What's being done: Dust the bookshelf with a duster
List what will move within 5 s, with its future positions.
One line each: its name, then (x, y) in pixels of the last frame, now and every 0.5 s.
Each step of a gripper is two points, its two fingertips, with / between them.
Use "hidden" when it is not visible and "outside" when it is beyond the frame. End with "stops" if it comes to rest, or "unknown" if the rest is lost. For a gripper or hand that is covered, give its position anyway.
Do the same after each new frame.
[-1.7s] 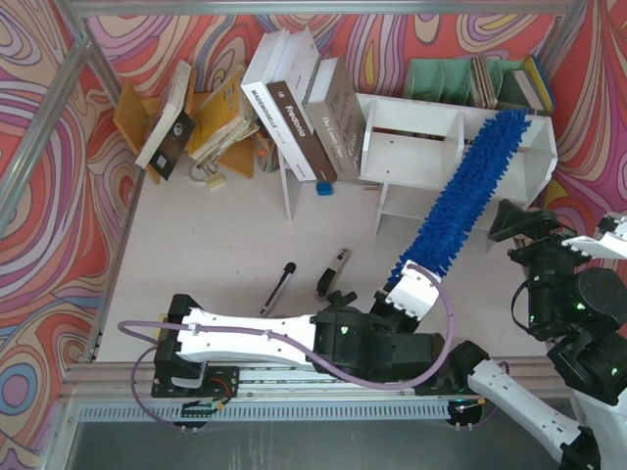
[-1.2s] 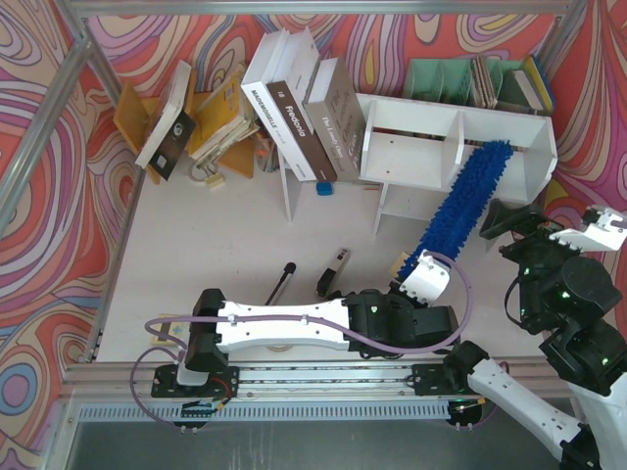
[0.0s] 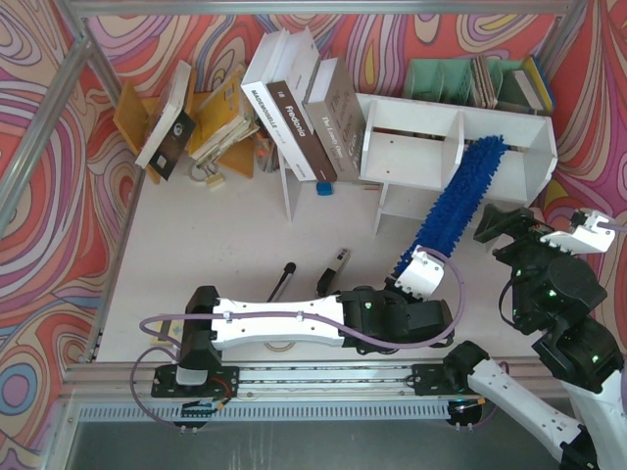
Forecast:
blue fluffy duster: (450, 215) (446, 214) (449, 214) (475, 222) (480, 233) (475, 238) (482, 217) (478, 222) (458, 213) (442, 216) (441, 220)
robot's left gripper: (393, 300)/(403, 306) (400, 304)/(410, 310) (396, 302)/(407, 307) (416, 308)/(426, 314) (413, 317)/(422, 324) (403, 323)/(413, 330) (409, 302)/(419, 309) (405, 306)/(414, 313) (395, 298)/(405, 305) (382, 305)/(393, 310) (382, 309)/(392, 315)

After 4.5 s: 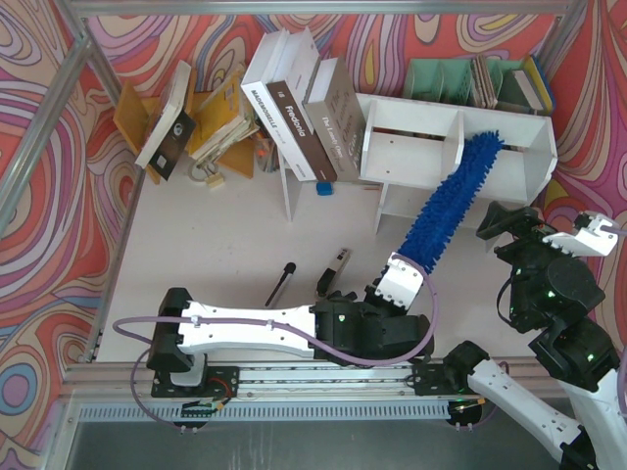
blue fluffy duster: (441, 216) (441, 220) (452, 218) (454, 215) (451, 215) (453, 215) (460, 202) (456, 213) (458, 220) (466, 245) (435, 267)
robot's left gripper: (382, 305)/(392, 311) (382, 309)/(392, 315) (393, 305)/(404, 311) (407, 304)/(418, 308) (418, 313)/(430, 316) (412, 318)/(424, 321) (422, 311)/(434, 314) (413, 315)/(425, 318) (409, 320)/(419, 325) (398, 329)/(407, 336) (344, 327)/(352, 335)
robot's right gripper: (495, 203)/(529, 221) (497, 204)/(530, 222) (496, 205)/(529, 223) (498, 209)/(531, 227) (489, 214)/(522, 230) (492, 218)/(524, 233) (488, 222)/(519, 237) (489, 223)/(521, 238) (491, 222)/(523, 238) (489, 216)/(523, 233) (489, 211)/(525, 227)

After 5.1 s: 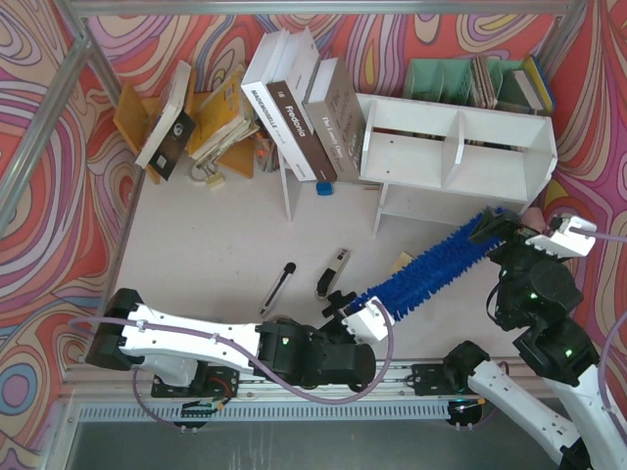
blue fluffy duster: (426, 272) (444, 253) (452, 223) (460, 225) (460, 221) (456, 226) (448, 234) (445, 234) (432, 252) (416, 236) (396, 241)
robot's left gripper: (343, 327)/(350, 337) (353, 287)/(358, 297) (353, 243)/(355, 253) (363, 235)/(364, 245) (363, 229)/(365, 239) (357, 246)/(359, 255) (355, 243)/(357, 252) (352, 242)/(355, 251) (348, 260)/(349, 269) (330, 250)/(334, 259) (313, 269)/(318, 277)
robot's right gripper: (491, 209)/(528, 225) (489, 211)/(526, 228) (479, 220)/(514, 236) stops

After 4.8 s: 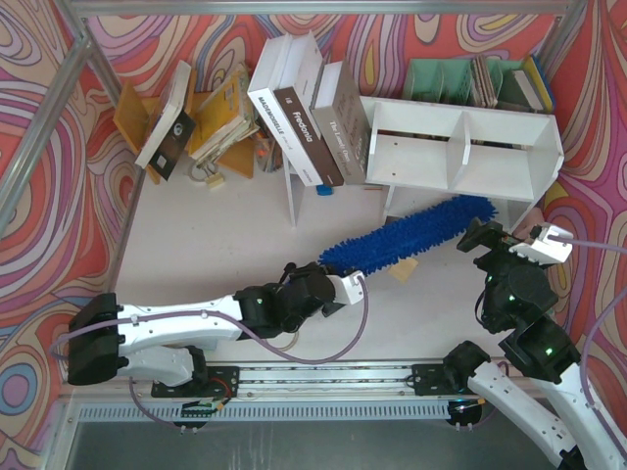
blue fluffy duster: (399, 240) (390, 242) (375, 233) (374, 232) (372, 232) (381, 233) (374, 235) (380, 235) (421, 239) (393, 235) (385, 236)
robot's left gripper: (316, 264)/(320, 273) (315, 281)/(320, 290) (316, 283)/(324, 290) (324, 291)/(333, 296) (320, 294)/(330, 299) (344, 296)/(353, 300) (331, 298)/(340, 303) (337, 299)/(346, 304) (369, 299)/(377, 306) (344, 299)/(352, 305) (340, 296)/(349, 301)

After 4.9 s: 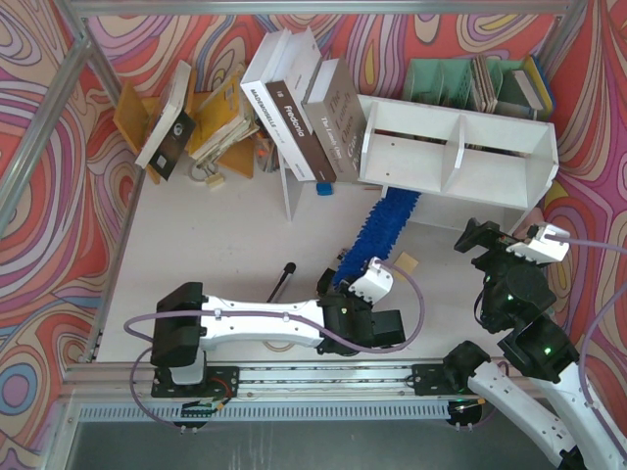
blue fluffy duster: (378, 235) (423, 243) (391, 239) (409, 243) (436, 248) (446, 251) (438, 249) (440, 249) (449, 251) (450, 245) (447, 257)
robot's left gripper: (335, 296)/(344, 301) (370, 300)/(378, 307) (345, 299)/(354, 305) (343, 293)/(351, 299) (384, 303)/(392, 310) (389, 306)/(397, 314) (370, 310)/(378, 316) (384, 306)/(391, 313) (388, 311)/(395, 319) (382, 305)/(390, 313) (382, 319)/(389, 327)

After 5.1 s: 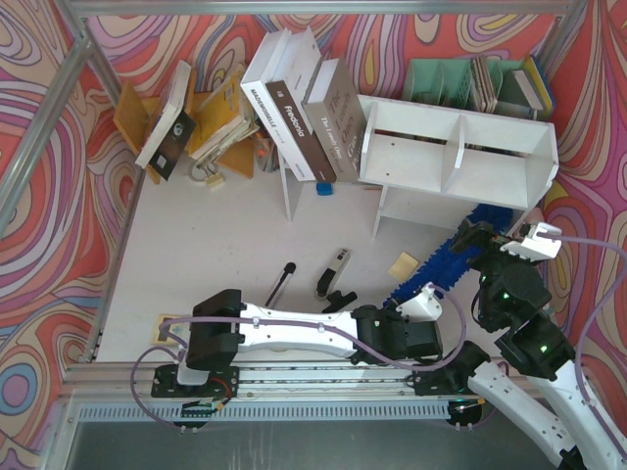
blue fluffy duster: (447, 262) (446, 260) (431, 252) (394, 241) (397, 240) (382, 235) (377, 236) (376, 238) (378, 238) (386, 244) (398, 254)
robot's left gripper: (380, 322)/(387, 330) (379, 316)/(386, 324) (372, 312)/(381, 319) (340, 309)/(350, 314) (355, 307)/(364, 313) (340, 298)/(350, 302) (340, 302)/(349, 306) (336, 303)/(346, 307) (337, 305)/(347, 310) (337, 311)/(346, 316) (326, 311)/(333, 318)

